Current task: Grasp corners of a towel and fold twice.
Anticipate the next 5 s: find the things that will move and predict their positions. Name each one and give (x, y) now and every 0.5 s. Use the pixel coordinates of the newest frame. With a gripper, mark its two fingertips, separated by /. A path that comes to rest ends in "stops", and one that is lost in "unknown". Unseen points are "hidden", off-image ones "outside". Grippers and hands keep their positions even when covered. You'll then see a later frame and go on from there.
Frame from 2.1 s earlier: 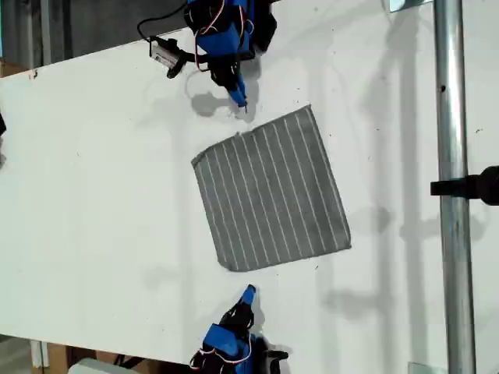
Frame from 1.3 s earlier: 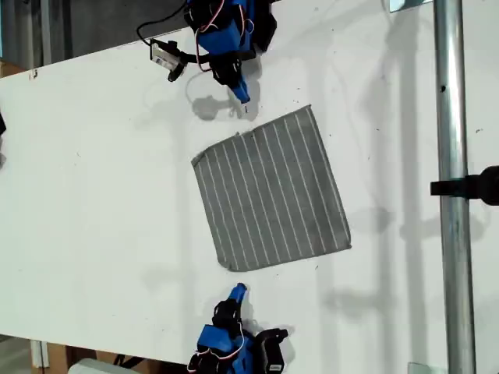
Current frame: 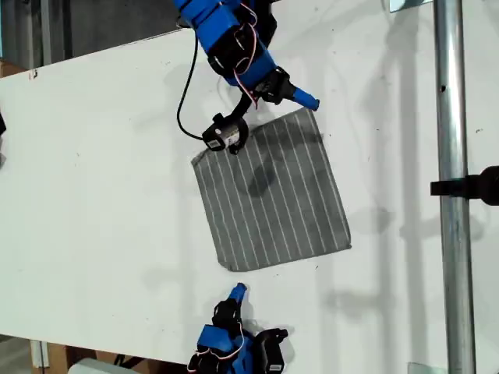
grey striped towel: (271, 192) (271, 192) (271, 192) (266, 194) (266, 194) (266, 194) (266, 194) (266, 194) (266, 194) (265, 195) (262, 196)
robot's left gripper: (242, 283)/(242, 283) (242, 283)/(242, 283) (242, 283)/(242, 283) (242, 283)/(242, 283) (245, 281)/(245, 281) (273, 270)/(273, 270) (310, 244)/(300, 255) (320, 243)/(299, 258) (325, 238)/(307, 255) (319, 245)/(311, 257) (316, 250)/(316, 251)
robot's right gripper: (282, 103)/(255, 94) (298, 115)/(273, 103) (290, 123)/(270, 111) (291, 130)/(290, 130) stops

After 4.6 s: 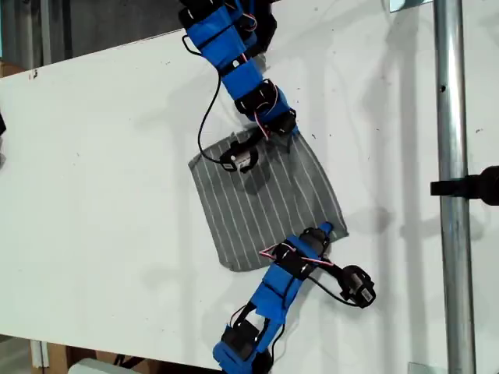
grey striped towel: (265, 195) (261, 197) (265, 198) (270, 199) (249, 202) (235, 201) (231, 202) (232, 202) (234, 203) (235, 206) (236, 210)
robot's left gripper: (318, 247)/(310, 259) (317, 249)/(317, 250) (317, 249)/(317, 249) (316, 257)/(316, 257) (260, 256)/(260, 256) (218, 256)/(218, 256) (226, 258)/(226, 259) (242, 261)/(241, 263) (220, 271)/(212, 288) (218, 285)/(217, 287) (225, 284)/(224, 285)
robot's right gripper: (291, 132)/(291, 131) (291, 133)/(291, 133) (298, 133)/(297, 133) (312, 139)/(311, 139) (258, 146)/(258, 146) (213, 151)/(212, 151) (227, 152)/(227, 152) (239, 150)/(238, 150) (222, 133)/(213, 118) (213, 102)/(214, 88) (222, 141)/(221, 118)

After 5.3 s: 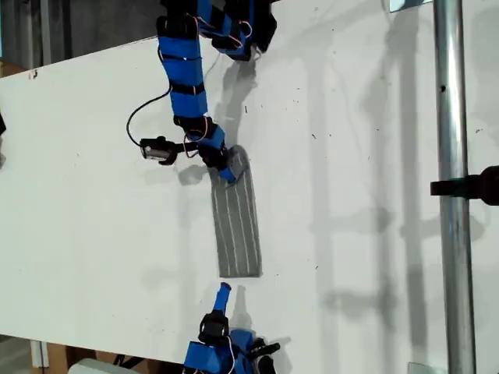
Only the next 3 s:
grey striped towel: (236, 213) (240, 167) (242, 171) (242, 178) stops
robot's left gripper: (226, 284)/(226, 285) (227, 284)/(227, 285) (228, 284)/(228, 285) (228, 284)/(228, 285) (232, 277)/(232, 278) (241, 282)/(241, 282) (244, 284)/(243, 284)
robot's right gripper: (226, 167)/(225, 152) (229, 96)/(229, 95) (231, 169)/(231, 168) (222, 189)/(219, 181) (205, 113)/(205, 113) (226, 98)/(228, 95) (232, 98)/(235, 92)

